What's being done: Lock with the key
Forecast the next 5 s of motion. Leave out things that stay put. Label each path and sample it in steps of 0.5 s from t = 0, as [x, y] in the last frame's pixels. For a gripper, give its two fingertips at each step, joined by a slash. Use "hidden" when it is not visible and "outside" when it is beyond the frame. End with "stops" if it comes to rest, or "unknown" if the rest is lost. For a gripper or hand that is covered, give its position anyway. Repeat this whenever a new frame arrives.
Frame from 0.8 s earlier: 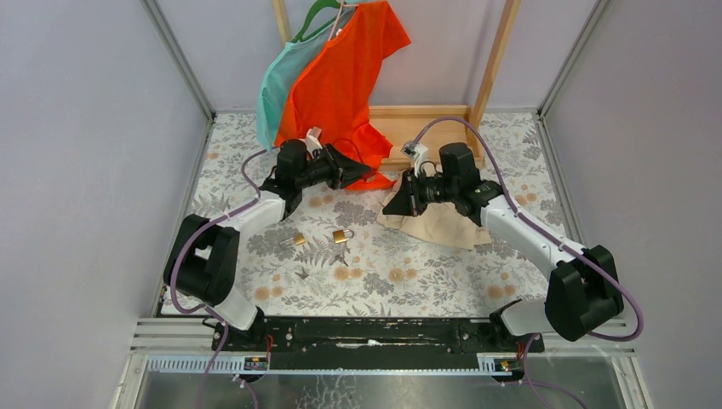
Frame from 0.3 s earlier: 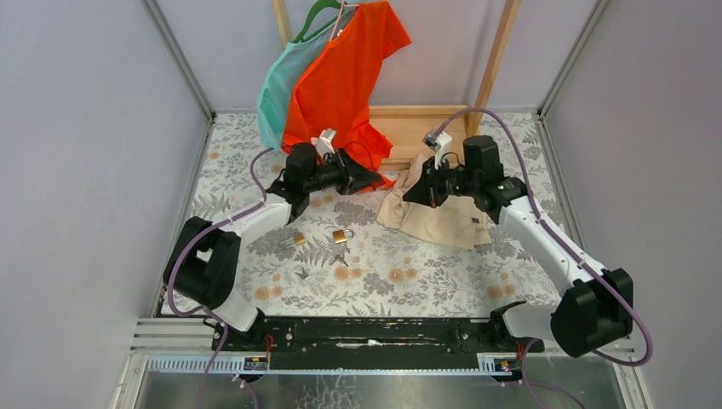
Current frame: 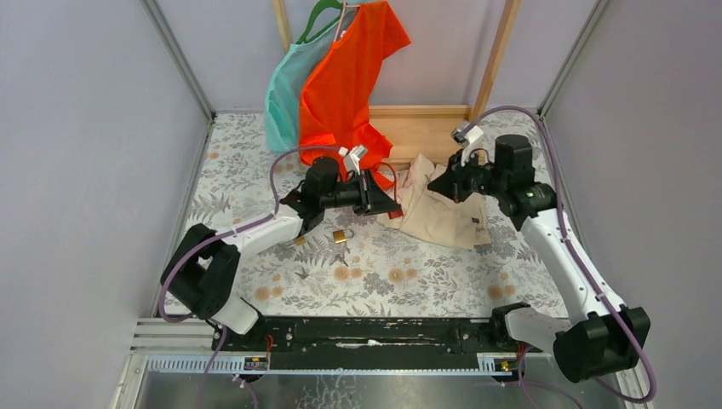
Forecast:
red cable padlock: [387, 192] [374, 225] [377, 226] stops
small dark key: [429, 182] [435, 188] hidden hidden hidden [388, 258] stops
robot's left gripper: [397, 206]/[399, 205] [383, 240]/[385, 238] [386, 238]/[395, 233] [380, 225]/[397, 222] [361, 190]/[381, 194] [335, 149]/[358, 155] [326, 144]/[350, 153] [281, 113]/[313, 123] [254, 128]/[290, 136] [251, 139]/[287, 151] [259, 159]/[293, 171]
robot's right gripper: [430, 184]/[430, 184] [438, 191]/[438, 191] [440, 209]/[440, 209] [417, 234]/[417, 234] [404, 253]/[405, 252] [391, 263]/[392, 260] [389, 255]/[397, 236] [422, 194]/[447, 172] [446, 155]/[480, 143] [461, 162]/[497, 147] [468, 168]/[504, 154]

